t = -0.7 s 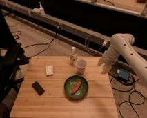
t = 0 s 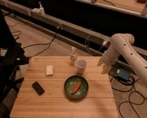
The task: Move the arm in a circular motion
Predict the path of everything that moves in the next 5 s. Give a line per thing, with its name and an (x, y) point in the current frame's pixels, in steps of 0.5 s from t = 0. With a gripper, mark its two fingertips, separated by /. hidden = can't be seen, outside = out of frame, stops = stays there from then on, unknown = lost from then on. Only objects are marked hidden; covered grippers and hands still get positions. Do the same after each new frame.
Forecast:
robot's right gripper: (103, 75)/(99, 65) (101, 71)/(100, 69) (102, 68)/(102, 67) (97, 59)/(97, 59) (80, 60)/(79, 59) (79, 76)/(78, 75) (99, 79)/(98, 78) (97, 67)/(97, 66) (81, 62)/(80, 61) (75, 72)/(74, 71) (92, 75)/(91, 74)

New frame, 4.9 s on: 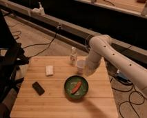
robot's right gripper: (87, 76)/(87, 75) (95, 67)/(95, 66) (79, 61)/(78, 60) (77, 69)/(76, 68) (98, 73)/(97, 73) (98, 64)/(98, 64) (81, 62)/(81, 62) (84, 72)/(83, 71) (102, 73)/(102, 72) (94, 65)/(94, 64) (82, 67)/(81, 66)

